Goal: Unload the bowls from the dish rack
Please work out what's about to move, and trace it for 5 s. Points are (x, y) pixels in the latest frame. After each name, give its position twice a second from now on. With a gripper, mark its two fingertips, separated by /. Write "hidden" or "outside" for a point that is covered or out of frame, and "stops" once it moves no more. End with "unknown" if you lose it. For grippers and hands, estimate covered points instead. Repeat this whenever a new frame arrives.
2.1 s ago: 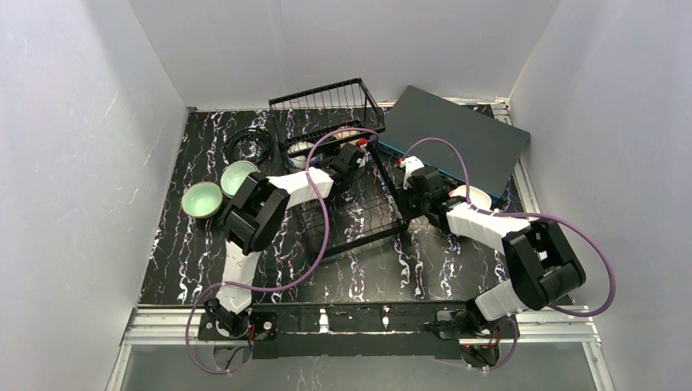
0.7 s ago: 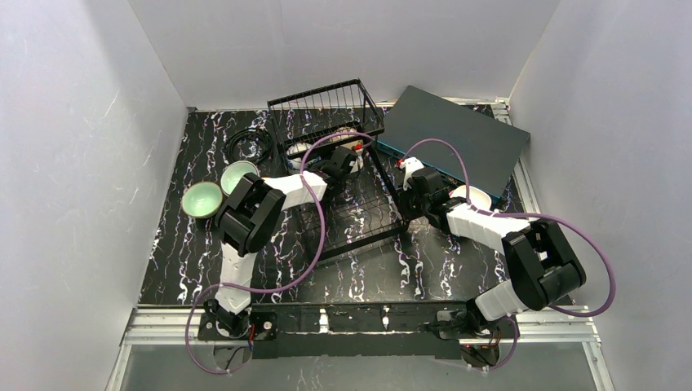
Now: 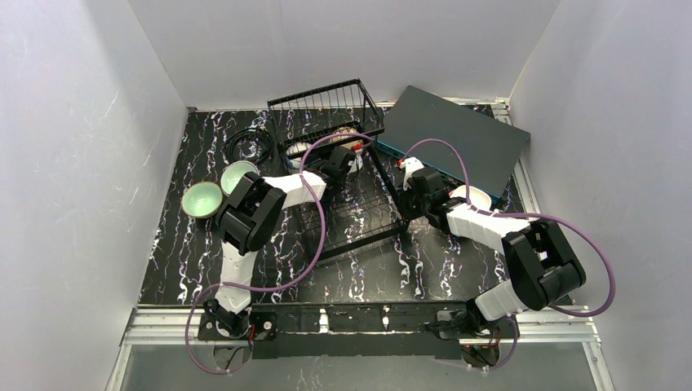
blue-and-white patterned bowl: (299, 154) (299, 153) (299, 153) (298, 153) (298, 155) (298, 156) (300, 158) (305, 166) (314, 182) (322, 198) (324, 204)
robot's left gripper: (303, 157)/(310, 173) (302, 150)/(309, 170) (300, 148)/(307, 167) (300, 147)/(307, 165) (299, 149)/(307, 168) (299, 149)/(306, 168) (300, 154)/(306, 170) (308, 163)/(315, 179) (317, 179)/(323, 196) (323, 198)/(332, 216) (323, 199)/(337, 221)

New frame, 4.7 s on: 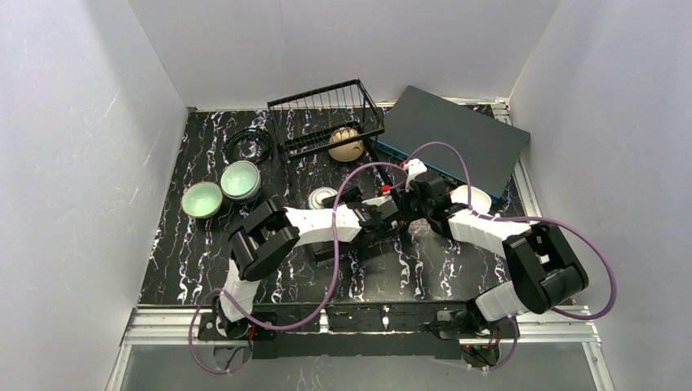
blue-and-white patterned bowl: (323, 202) (324, 205) (324, 207) (325, 208) (327, 206) (330, 204) (333, 201) (341, 202) (352, 206) (362, 209) (366, 210)
robot's left gripper: (324, 200)/(335, 220) (322, 194)/(341, 216) (312, 198)/(342, 209) (316, 202)/(345, 207) (339, 205)/(367, 214) (320, 180)/(350, 184) (320, 179)/(349, 182) (347, 191)/(375, 196) (339, 194)/(368, 193) (338, 214)/(363, 205) (342, 211)/(366, 201)

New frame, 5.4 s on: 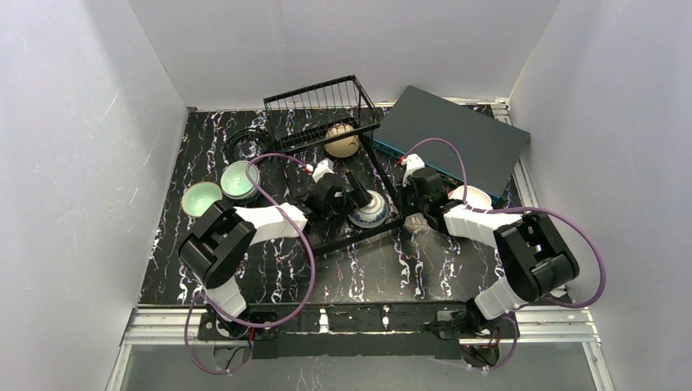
blue-and-white patterned bowl: (369, 210) (372, 208) (369, 210) (364, 211) (357, 211) (350, 211) (352, 210) (357, 211) (361, 212) (366, 214) (371, 216)
robot's left gripper: (347, 208)/(370, 198) (353, 211)/(373, 199) (351, 213)/(368, 202) (346, 213)/(362, 204) (338, 210)/(356, 205) (331, 204)/(351, 205) (335, 190)/(352, 203) (340, 182)/(351, 204) (350, 192)/(355, 217) (356, 196)/(356, 220) (359, 202)/(358, 225)
robot's right gripper: (395, 203)/(395, 203) (395, 203)/(395, 203) (395, 203)/(395, 203) (394, 203)/(395, 203) (386, 211)/(397, 209) (383, 203)/(406, 198) (383, 205)/(407, 195) (378, 211)/(398, 195) (368, 207)/(381, 189) (363, 214)/(367, 199) (361, 223)/(361, 217)

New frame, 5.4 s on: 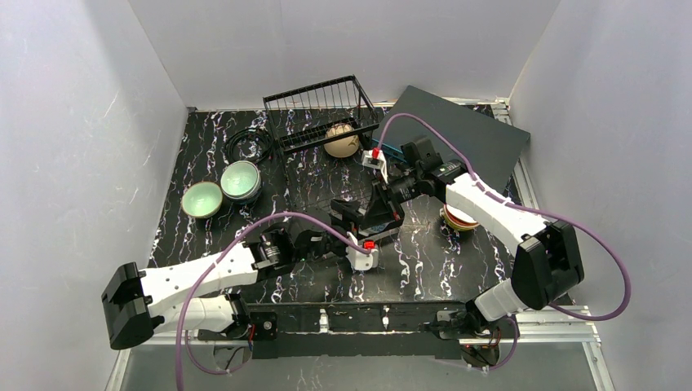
blue-and-white patterned bowl: (374, 218) (374, 208) (382, 199) (366, 210) (344, 225) (322, 233) (317, 238) (315, 238) (316, 235) (302, 219) (270, 201)
robot's left gripper: (358, 204)/(357, 226) (338, 189)/(344, 222) (307, 184)/(329, 213) (299, 189)/(327, 207) (306, 201)/(332, 215) (308, 219)/(327, 229) (311, 230)/(319, 235) (308, 235)/(309, 236) (303, 230)/(303, 230) (291, 218)/(292, 218) (246, 204)/(246, 204)
robot's right gripper: (360, 225)/(360, 225) (365, 218)/(365, 217) (375, 215)/(375, 214) (360, 233)/(361, 232) (342, 252)/(342, 251) (326, 261)/(326, 260) (319, 266)/(319, 265) (322, 268)/(322, 267) (325, 279)/(319, 250) (327, 259)/(332, 223) (345, 242)/(359, 210)

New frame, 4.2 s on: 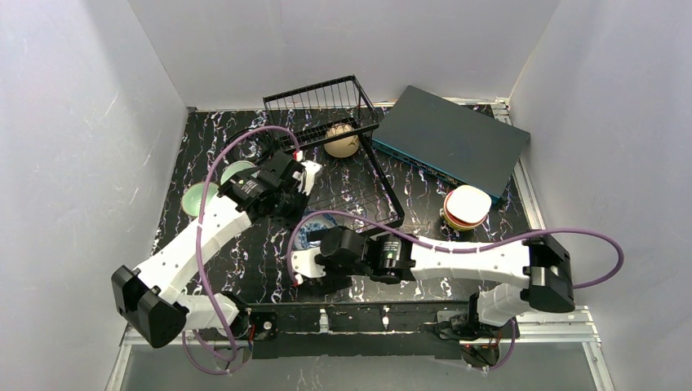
blue-and-white patterned bowl: (317, 232) (292, 211) (254, 196) (220, 188) (201, 187) (201, 191) (201, 195) (201, 198) (201, 198) (201, 198) hidden
robot's left gripper: (298, 226)/(299, 226) (275, 212)/(276, 212) (235, 206)/(235, 205) (208, 205)/(208, 204) (187, 206)/(187, 205) (187, 213)/(187, 212) (192, 213)/(193, 212) (192, 216)/(195, 208) (187, 213)/(191, 202) (203, 203)/(217, 182) (241, 198)/(265, 179)
robot's right gripper: (327, 275)/(323, 240) (338, 246)/(348, 212) (346, 240)/(362, 209) (345, 241)/(362, 211) (347, 241)/(365, 211) (347, 243)/(364, 213) (347, 243)/(364, 214) (346, 244)/(364, 214) (346, 245)/(363, 216) (353, 236)/(374, 210) (363, 224)/(386, 201)

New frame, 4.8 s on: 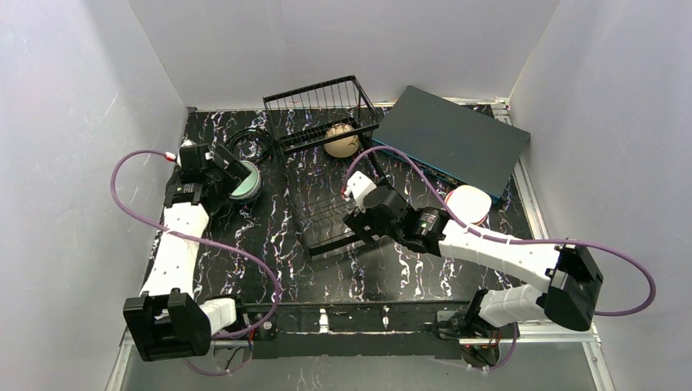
robot's left gripper: (226, 196)/(248, 174) (263, 216)/(289, 201) (270, 226)/(296, 214) (272, 228)/(297, 215) (277, 221)/(300, 208) (289, 221)/(302, 217) (296, 218)/(296, 218) stops
robot's right gripper: (361, 227)/(383, 202) (364, 223)/(388, 201) (359, 216)/(383, 194) (354, 217)/(374, 193) (355, 215)/(372, 190) (356, 199)/(370, 174) (358, 194)/(369, 168) (354, 191)/(357, 166) (345, 173)/(345, 149) (342, 166)/(341, 144) (339, 159)/(338, 135)

